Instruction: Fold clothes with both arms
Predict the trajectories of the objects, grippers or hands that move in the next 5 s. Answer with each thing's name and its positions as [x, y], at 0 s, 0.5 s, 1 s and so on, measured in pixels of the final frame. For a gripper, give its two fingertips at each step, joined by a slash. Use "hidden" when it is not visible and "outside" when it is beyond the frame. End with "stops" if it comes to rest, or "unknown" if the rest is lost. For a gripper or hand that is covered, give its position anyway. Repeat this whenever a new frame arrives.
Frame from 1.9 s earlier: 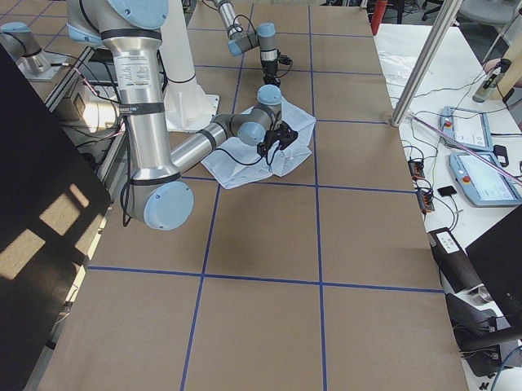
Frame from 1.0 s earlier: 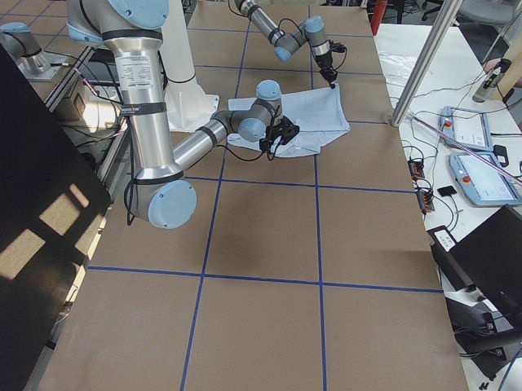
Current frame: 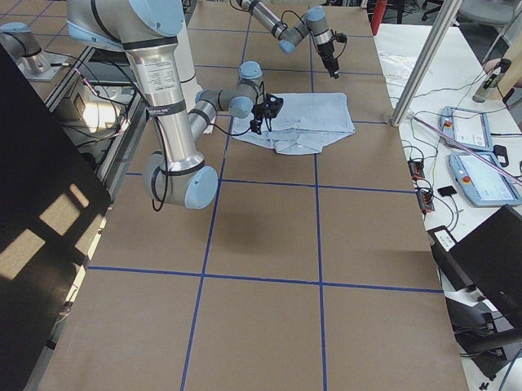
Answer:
robot's left gripper: [333, 78]/[337, 79] [326, 69]/[329, 70] [324, 68]/[327, 70] [325, 67]/[328, 69] [325, 66]/[328, 68] stops
robot's right gripper: [269, 120]/[260, 134] [253, 116]/[252, 129] [252, 123]/[255, 134] [256, 142]/[262, 153] [260, 155]/[266, 168] [265, 139]/[264, 154] [258, 124]/[246, 137] [246, 125]/[232, 135] [242, 126]/[228, 136] stops

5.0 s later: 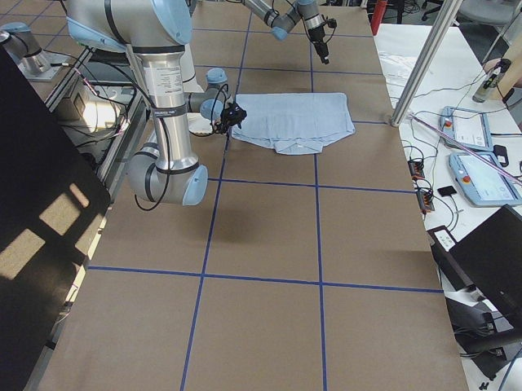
light blue shirt: [294, 121] [294, 121] [294, 121] [294, 121] [294, 121] [294, 121] [290, 121] [285, 121] [279, 121] [283, 122] [286, 123]
robot's left gripper: [324, 63]/[327, 65] [324, 63]/[327, 65] [311, 69]/[316, 69] [270, 81]/[275, 81] [243, 92]/[248, 94] [237, 96]/[241, 97] [237, 97]/[239, 98] [237, 92]/[237, 93] [232, 83]/[232, 83] [231, 71]/[231, 71] [264, 66]/[264, 66]
robot's right gripper: [240, 128]/[228, 136] [235, 132]/[234, 132] [235, 127]/[235, 127] [234, 126]/[234, 126] [234, 125]/[234, 125] [234, 125]/[234, 125] [234, 125]/[234, 125] [232, 124]/[232, 124] [219, 112]/[219, 112] [225, 104]/[225, 104] [261, 104]/[261, 104]

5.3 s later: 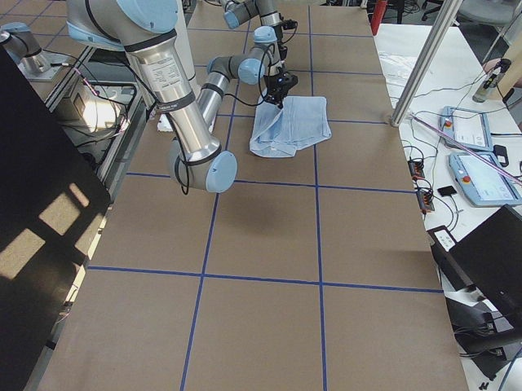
light blue shirt: [288, 124] [293, 123] [298, 122] [303, 121] stops
robot's left gripper: [283, 70]/[283, 70] [309, 80]/[309, 80] [321, 89]/[321, 89] [329, 91]/[329, 91] [338, 80]/[342, 81] [340, 59]/[342, 62] [336, 30]/[334, 34] [324, 18]/[321, 22] [321, 4]/[316, 11] [317, 2]/[313, 9] [313, 2]/[310, 9]
robot's right gripper: [281, 108]/[281, 108] [311, 115]/[311, 115] [327, 121]/[327, 121] [336, 121]/[333, 123] [347, 118]/[337, 129] [353, 137]/[345, 152] [353, 167]/[350, 186] [335, 194]/[336, 216] [324, 216]/[328, 240] [315, 221]/[320, 245] [311, 221]/[317, 245]

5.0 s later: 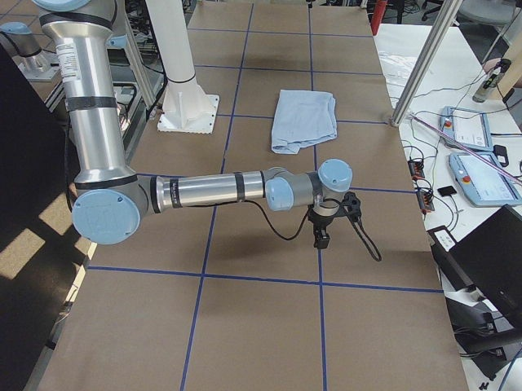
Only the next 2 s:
robot's right gripper: [311, 220]/[317, 245] [306, 227]/[312, 252] [304, 230]/[309, 255] stops

